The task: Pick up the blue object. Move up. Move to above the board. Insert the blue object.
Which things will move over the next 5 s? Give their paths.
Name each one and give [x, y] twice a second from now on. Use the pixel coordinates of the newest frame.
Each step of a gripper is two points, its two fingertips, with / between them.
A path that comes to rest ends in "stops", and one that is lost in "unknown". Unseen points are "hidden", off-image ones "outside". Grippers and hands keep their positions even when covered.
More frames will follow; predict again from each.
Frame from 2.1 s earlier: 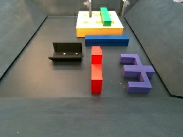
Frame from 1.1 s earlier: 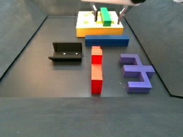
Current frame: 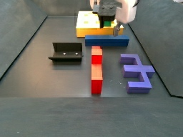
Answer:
gripper: [102, 27]/[114, 35] [105, 30]/[113, 38] [107, 33]/[114, 41] [107, 36]/[113, 45] [108, 37]/[111, 46] [109, 39]/[111, 43] [109, 38]/[111, 42] [108, 39]/[110, 43] [108, 37]/[109, 41] [110, 17]/[112, 20] outside

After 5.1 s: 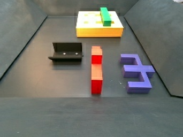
long blue bar: hidden hidden hidden hidden hidden hidden hidden [90, 2] [92, 8] [92, 13] [92, 15]
gripper: outside outside outside outside outside outside outside outside [88, 5]/[95, 6] [88, 10]/[95, 11] [88, 11]/[95, 12]

